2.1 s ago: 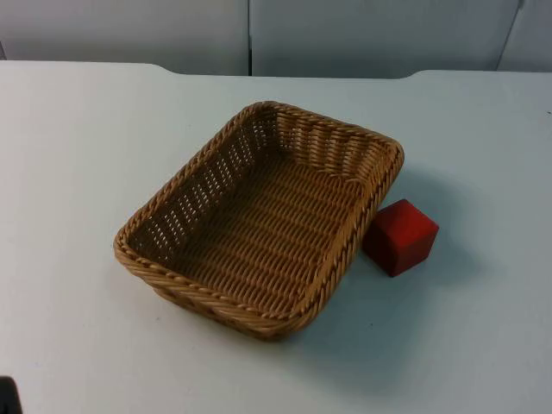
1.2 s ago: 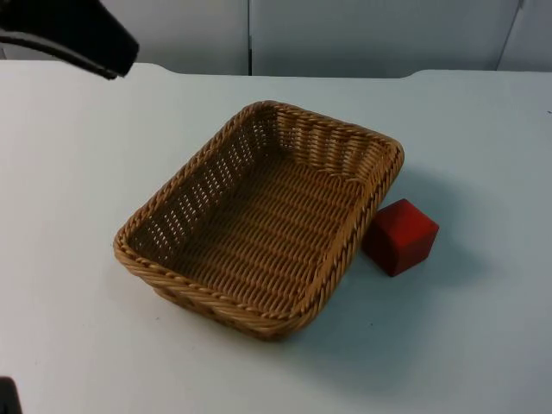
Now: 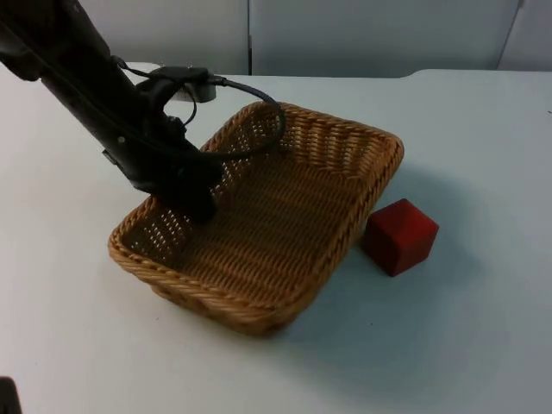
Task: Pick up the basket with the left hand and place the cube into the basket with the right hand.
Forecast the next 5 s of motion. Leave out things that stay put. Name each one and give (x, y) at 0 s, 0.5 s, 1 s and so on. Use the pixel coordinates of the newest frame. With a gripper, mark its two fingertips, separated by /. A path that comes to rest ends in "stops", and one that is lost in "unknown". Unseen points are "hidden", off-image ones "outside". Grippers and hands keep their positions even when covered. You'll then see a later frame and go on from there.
brown wicker basket: (256, 218) (206, 163) (205, 135) (206, 133) (206, 116) (204, 102) (204, 97) stops
red cube: (400, 237) (426, 250) (426, 250) (426, 250) (426, 250) (426, 250) (426, 250) (426, 250) (426, 250) (445, 231) (515, 103)
left gripper: (205, 219)/(187, 209) (158, 154)/(145, 147) (154, 130)/(141, 124) (155, 127)/(142, 122) (153, 111)/(140, 106) (149, 95)/(136, 91) (147, 89)/(135, 85) stops
right gripper: outside outside outside outside outside outside outside (430, 229)/(536, 216) (384, 257)/(483, 244) (403, 247)/(489, 231) (492, 161)/(549, 148)

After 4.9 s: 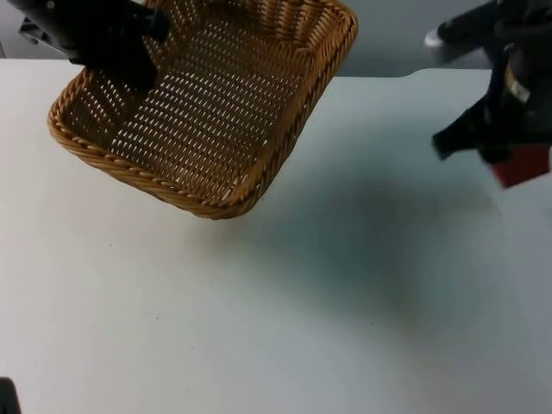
brown wicker basket: (204, 97) (204, 97) (203, 97) (202, 99) (212, 115) (228, 139) (245, 163) (252, 186) (251, 210) stops
red cube: (519, 154) (416, 14) (263, 63) (226, 134) (222, 175) (239, 195) (256, 215) (256, 232) (245, 246) stops
left gripper: (147, 89)/(135, 85) (147, 89)/(135, 85) (147, 89)/(134, 85) (146, 90)/(133, 85) (156, 107)/(143, 102) (174, 135)/(160, 130) (191, 163)/(178, 157) (202, 135)/(175, 129) (207, 70)/(159, 63) outside outside
right gripper: (492, 161)/(549, 148) outside (248, 49)/(314, 31) (217, 84)/(295, 60) outside outside outside outside outside outside outside

